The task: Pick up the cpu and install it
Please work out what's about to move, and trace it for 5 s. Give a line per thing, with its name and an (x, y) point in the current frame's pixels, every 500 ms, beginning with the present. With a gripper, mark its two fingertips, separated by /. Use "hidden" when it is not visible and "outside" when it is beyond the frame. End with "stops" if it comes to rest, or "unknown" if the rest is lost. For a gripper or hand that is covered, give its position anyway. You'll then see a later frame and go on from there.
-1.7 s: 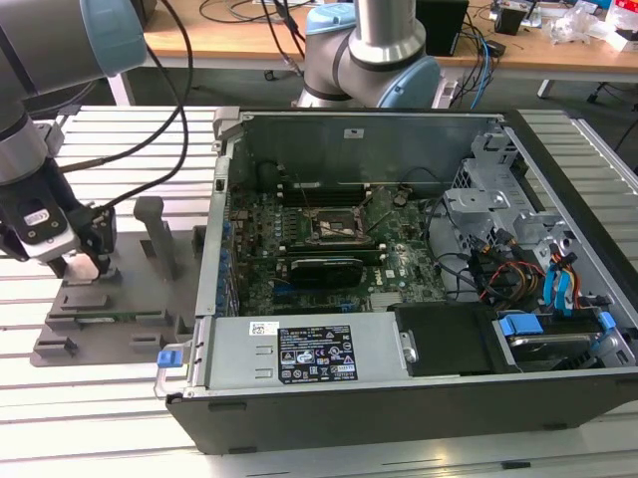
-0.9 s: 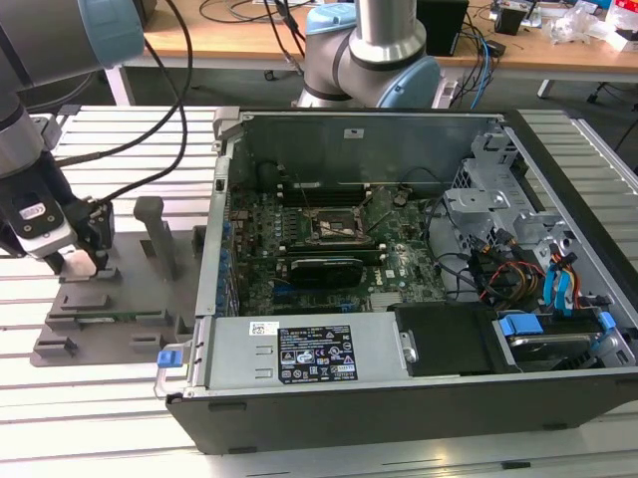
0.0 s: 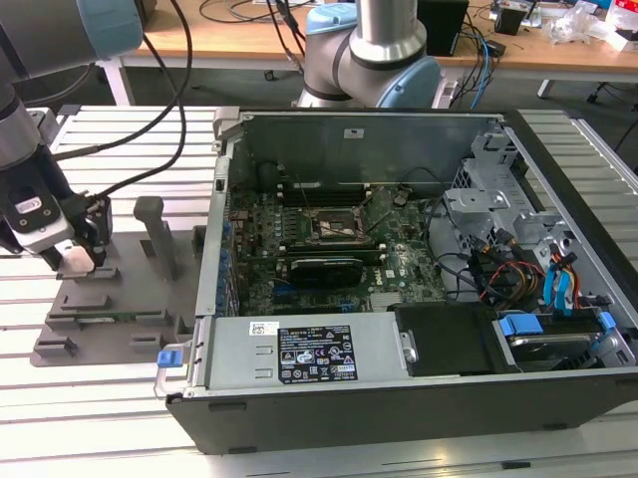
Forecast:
silver square CPU: (76, 260) (74, 258) (73, 256) (71, 253) (69, 251) (68, 248) (66, 246) (65, 244) (63, 241) (61, 239) (59, 236)
gripper: (102, 262)/(65, 266) (100, 260)/(64, 264) (99, 258)/(62, 261) (98, 255)/(61, 259) (96, 253)/(59, 256) (95, 250)/(57, 254) (94, 248)/(56, 251) (93, 246)/(54, 250) (92, 244)/(53, 248) (90, 241)/(52, 245) (88, 237)/(49, 240)

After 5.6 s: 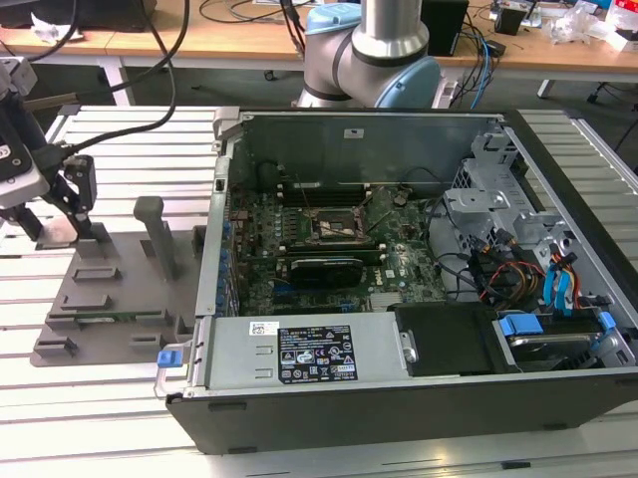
silver square CPU: (57, 232) (54, 228) (52, 224) (51, 221) (49, 217) (47, 212) (44, 206) (39, 191) (33, 171) (26, 152) (35, 152)
gripper: (86, 233)/(47, 237) (85, 229)/(45, 233) (83, 226)/(43, 230) (82, 223)/(41, 227) (80, 220)/(39, 223) (78, 215)/(37, 219) (75, 207)/(33, 211) (74, 199)/(31, 202) (66, 176)/(22, 180) (59, 158)/(14, 162) (63, 158)/(17, 161)

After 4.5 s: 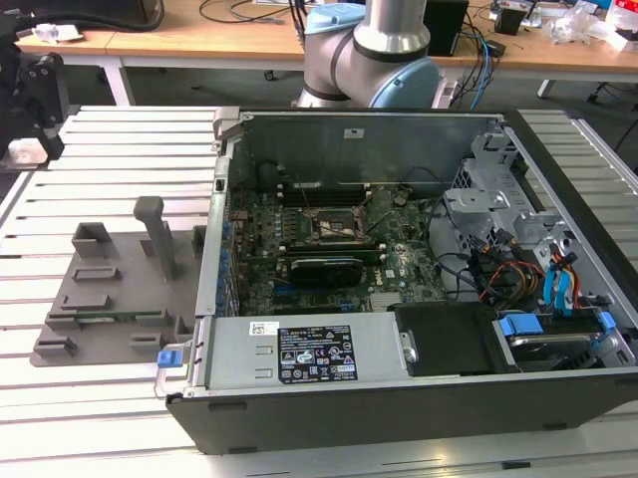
silver square CPU: (26, 152) (35, 152) (50, 153) (75, 154) (103, 154) (137, 155) (170, 155) (200, 155) (241, 157) (279, 157) (314, 158)
gripper: (59, 158)/(14, 162) (63, 158)/(17, 161) (82, 158)/(37, 162) (107, 159)/(63, 162) (136, 159)/(92, 162) (162, 159)/(119, 162) (197, 160)/(155, 163) (229, 160)/(187, 163) (257, 161)/(216, 163) (298, 161)/(257, 164) (339, 162)/(300, 164)

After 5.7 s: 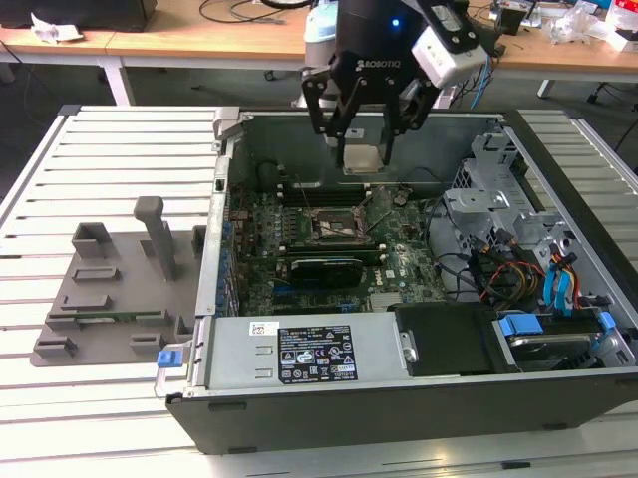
silver square CPU: (363, 158) (378, 167) (381, 177) (379, 186) (376, 193) (372, 189) (367, 188) (364, 187) stops
gripper: (382, 162)/(343, 165) (399, 170)/(361, 171) (397, 180)/(360, 181) (395, 187)/(359, 189) (392, 195)/(357, 197) (388, 191)/(354, 193) (381, 189)/(348, 190) stops

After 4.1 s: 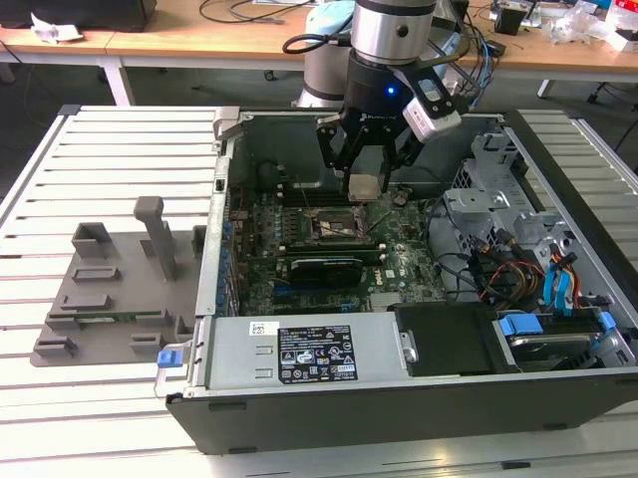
gripper: (379, 190)/(346, 191) (379, 190)/(346, 190) (378, 191)/(345, 189) (377, 193)/(344, 188) (376, 194)/(343, 187) (375, 195)/(343, 186) (373, 196)/(342, 184) (372, 196)/(342, 183) (370, 197)/(342, 182) (368, 198)/(342, 181) (365, 198)/(343, 180)

